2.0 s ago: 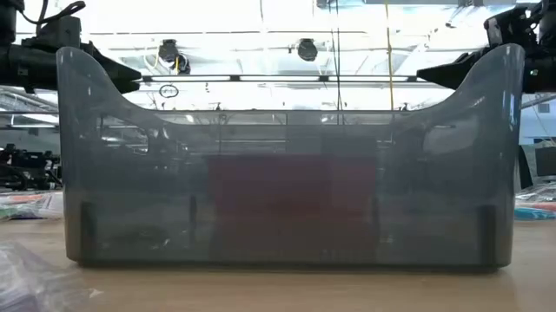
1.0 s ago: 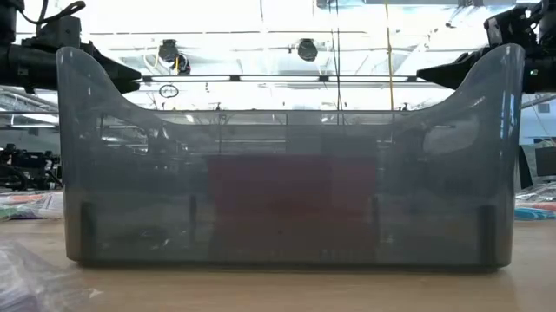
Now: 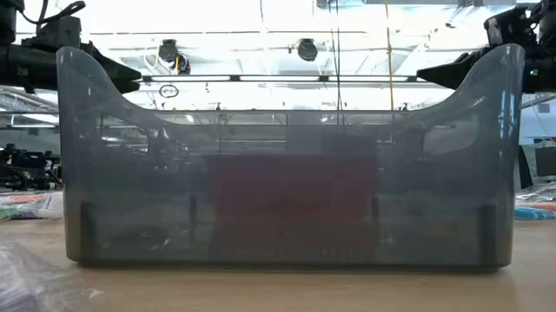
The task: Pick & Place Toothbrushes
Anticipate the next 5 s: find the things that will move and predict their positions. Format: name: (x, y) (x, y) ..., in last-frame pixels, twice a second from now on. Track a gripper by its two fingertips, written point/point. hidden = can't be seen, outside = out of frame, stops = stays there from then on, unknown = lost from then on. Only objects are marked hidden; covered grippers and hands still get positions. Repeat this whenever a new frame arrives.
robot's right gripper: (419, 95)/(418, 94) (419, 94)/(418, 94) (422, 89)/(420, 89) (430, 68)/(427, 69) (427, 62)/(425, 64) (408, 96)/(409, 98) (401, 148)/(404, 148) (402, 179)/(412, 180) (398, 191)/(409, 191) (402, 202)/(411, 201) (405, 193)/(406, 192)

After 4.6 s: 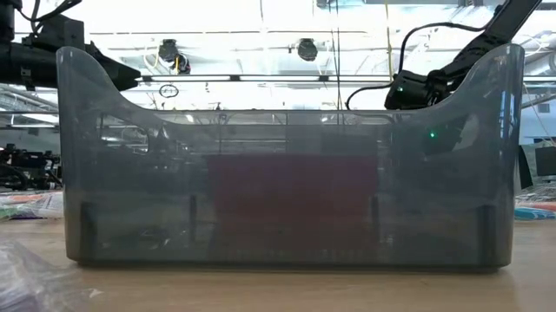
orange wrapped toothbrush: hidden hidden (351, 105) (339, 79) (337, 72) (337, 69) (337, 68) (337, 69) (334, 71) (316, 69) (297, 67)
robot's left gripper: (139, 83)/(141, 75) (139, 75)/(140, 65) (153, 56)/(153, 43) (225, 40)/(229, 28) (299, 49)/(303, 36) (313, 50)/(317, 37) (313, 46)/(318, 33) (337, 49)/(343, 37) (341, 45)/(341, 44) (318, 51)/(318, 50) (313, 42)/(313, 42)
robot's right gripper: (403, 202)/(410, 201) (401, 182)/(402, 182) (355, 107)/(355, 108) (338, 80)/(338, 81) (336, 73)/(337, 74) (336, 70)/(336, 70) (335, 68)/(336, 69) (336, 71)/(336, 71) (336, 70)/(337, 73) (336, 73)/(339, 81) (337, 76)/(339, 84)

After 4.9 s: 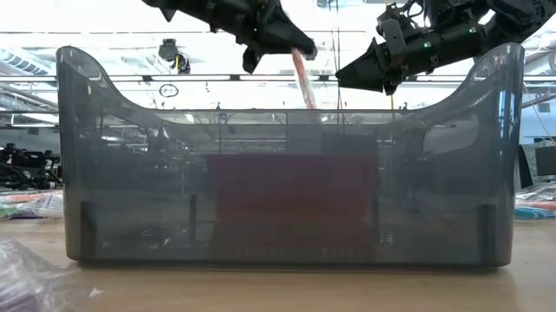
orange wrapped toothbrush: (301, 68) (281, 66) (263, 88) (252, 99) (248, 105) (249, 111) (258, 121) hidden hidden hidden hidden
red basket: (292, 193) (292, 193) (292, 193) (292, 193) (284, 193) stops
robot's left gripper: (313, 45)/(313, 45) (302, 47)/(302, 47) (285, 74)/(285, 73) (274, 86)/(275, 86) (271, 94)/(271, 94) (275, 105)/(275, 104) (276, 112)/(278, 107) (286, 111)/(290, 92) (299, 99)/(304, 80) (312, 90)/(318, 74) (321, 80)/(326, 63)
robot's right gripper: (337, 76)/(340, 84) (337, 76)/(339, 83) (337, 76)/(339, 83) (337, 76)/(339, 83) (338, 81)/(340, 87) (338, 80)/(340, 87) (338, 81)/(340, 87) (338, 82)/(341, 88) (355, 116)/(357, 121) (382, 158)/(388, 160) (392, 195)/(399, 194)

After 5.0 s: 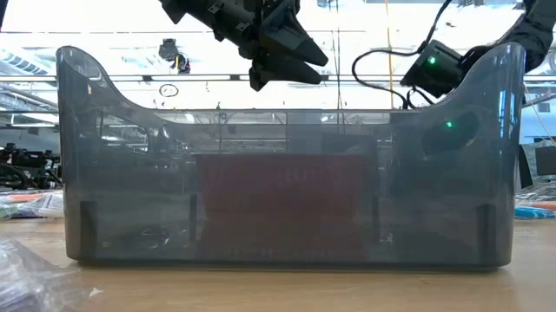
blue and white wrapped toothbrush: hidden hidden hidden hidden (344, 49) (349, 10) (347, 6) (347, 5) (315, 5) (271, 4) (225, 15)
robot's left gripper: (321, 80)/(326, 63) (321, 79)/(326, 62) (321, 79)/(326, 62) (334, 60)/(339, 41) (345, 26)/(354, 7) (344, 11)/outside outside outside outside outside (253, 1)/outside
robot's right gripper: (392, 195)/(399, 194) (395, 205)/(397, 205) (395, 187)/(396, 187) (377, 127)/(378, 127) (364, 61)/(364, 61) (367, 27)/(367, 27) (367, 26)/(367, 27) (367, 32)/(366, 34) (367, 43)/(365, 50) (366, 44)/(365, 52) (368, 52)/(367, 60)

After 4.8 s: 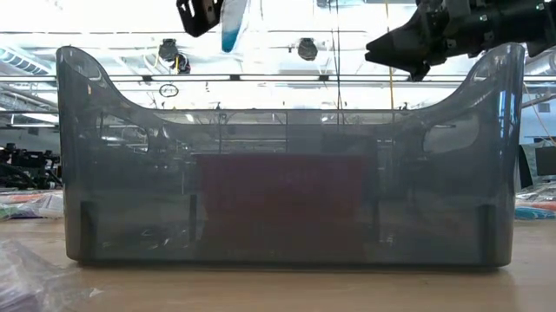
blue and white wrapped toothbrush: (235, 3) (209, 32) (193, 54) (191, 93) (212, 157) (246, 222) stops
robot's left gripper: outside (237, 28)/(237, 27) (231, 55)/(231, 53) (222, 58)/(221, 46) (239, 68)/(238, 32) (302, 60)/(306, 35) (313, 79)/(320, 64) (313, 87)/(319, 75) (312, 90)/(319, 78) (312, 90)/(319, 78) (315, 87)/(322, 75)
robot's right gripper: (367, 49)/(366, 57) (370, 63)/(369, 71) (372, 69)/(371, 76) (372, 70)/(371, 77) (373, 73)/(372, 79) (394, 129)/(398, 131) (432, 169)/(440, 168) (455, 191)/(462, 189) (460, 204)/(467, 202) (461, 202)/(462, 202) (406, 160)/(406, 160)

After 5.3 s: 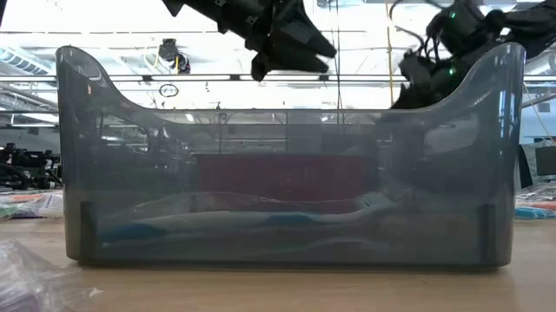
blue wrapped toothbrush: (375, 134) (373, 71) (379, 24) (377, 19) (373, 16) (367, 21) (365, 23) (365, 30) (341, 36) (272, 28) (226, 36)
robot's left gripper: (328, 68)/(335, 54) (343, 36)/(351, 20) (350, 13)/outside (351, 3)/outside outside outside outside outside (337, 3)/(337, 3) outside outside
robot's right gripper: (379, 123)/(379, 123) (362, 62)/(362, 62) (373, 6)/(372, 7) (362, 6)/(362, 7) outside (354, 12)/(354, 12) (354, 12)/(354, 13) (357, 14)/(352, 24) (367, 18)/(357, 38) (367, 32)/(361, 47) (367, 33)/(362, 48)

